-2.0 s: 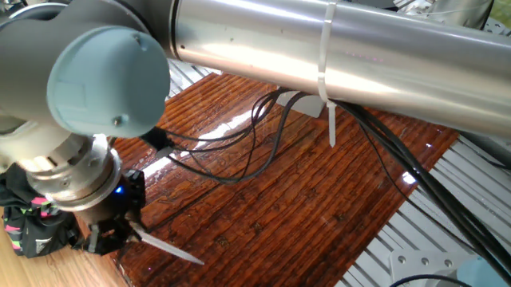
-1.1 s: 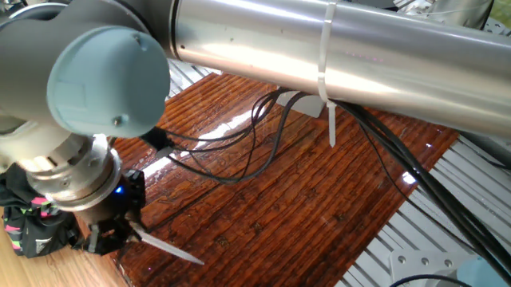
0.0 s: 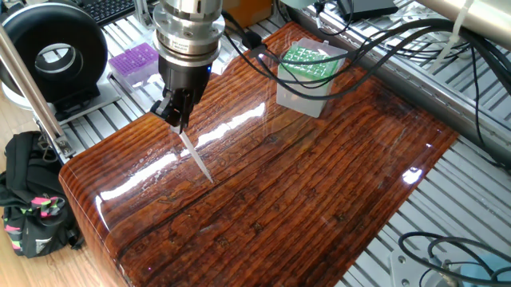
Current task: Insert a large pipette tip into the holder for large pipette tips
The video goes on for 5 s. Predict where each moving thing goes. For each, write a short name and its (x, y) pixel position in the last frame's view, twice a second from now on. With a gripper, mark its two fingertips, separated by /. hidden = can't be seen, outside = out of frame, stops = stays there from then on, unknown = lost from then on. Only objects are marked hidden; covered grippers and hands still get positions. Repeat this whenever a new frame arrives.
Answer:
large translucent pipette tip: (193, 154) (190, 157) (186, 161) (192, 149) (223, 90) (221, 84) (216, 68) (221, 57) (250, 35) (254, 36) (255, 33)
gripper: (178, 130)/(178, 130) (170, 132)/(170, 132) (174, 124)/(174, 124) (193, 80)/(194, 80) (209, 64)/(209, 64) (196, 59)/(197, 59) (204, 32)/(205, 32) (228, 9)/(228, 9) (250, 9)/(250, 9) (245, 6)/(245, 6) (244, 2)/(244, 2)

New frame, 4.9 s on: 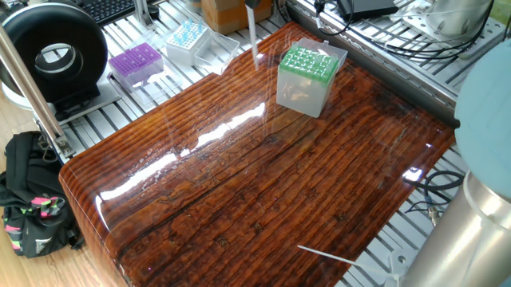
large translucent pipette tip: (253, 35) (264, 26) (287, 20) (303, 16) (303, 16) (303, 16) (295, 13) stops
gripper: (241, 3)/(241, 3) outside outside outside outside outside outside outside outside outside outside

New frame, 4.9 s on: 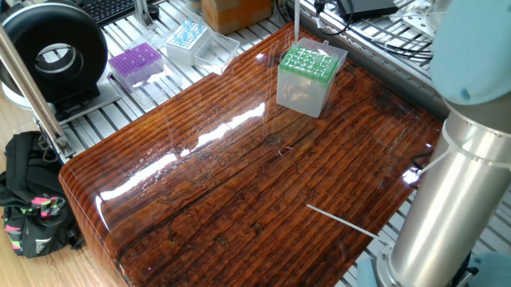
large translucent pipette tip: (297, 12) (298, 14) (298, 16) (295, 17) (294, 18) (294, 18) (294, 18) (294, 18) (294, 18) (293, 20) (291, 30)
gripper: outside outside outside outside outside outside outside outside outside stops

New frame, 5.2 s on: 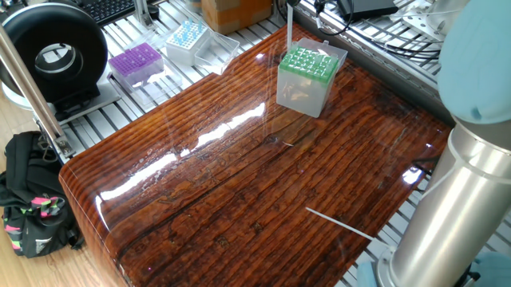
large translucent pipette tip: (290, 34) (290, 38) (290, 38) (290, 39) (290, 43) (290, 43) (290, 54) (290, 62) stops
gripper: (289, 7)/(289, 7) (288, 11)/(289, 11) (289, 18)/(289, 18) (290, 23)/(290, 23) (289, 28)/(294, 26) (290, 31)/(297, 26) (290, 32)/(298, 27) (296, 30)/(298, 28) (304, 27)/(304, 27) (311, 32)/(312, 32) (310, 36)/(310, 35)

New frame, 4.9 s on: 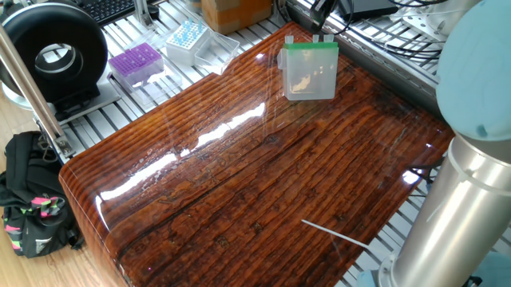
large translucent pipette tip: (290, 62) (290, 62) (290, 63) (291, 64) (291, 64) (291, 64) (291, 66) (291, 68) (292, 70) stops
gripper: (311, 34)/(311, 34) (309, 37)/(310, 37) (309, 41)/(310, 41) (311, 45)/(311, 45) (312, 48)/(313, 47) (313, 52)/(313, 52) (314, 56)/(314, 55) (313, 59)/(313, 59) (313, 63)/(313, 62) (316, 68)/(316, 68) (316, 72)/(317, 72)

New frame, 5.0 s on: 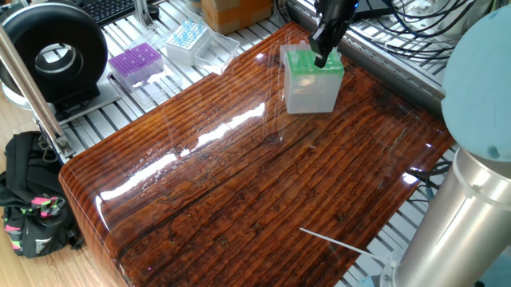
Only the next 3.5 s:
gripper: (316, 69)/(316, 69) (316, 72)/(316, 71) (310, 61)/(310, 60) (294, 44)/(294, 44) (286, 37)/(286, 37) (287, 36)/(287, 35) (290, 34)/(290, 34) (287, 29)/(287, 29)

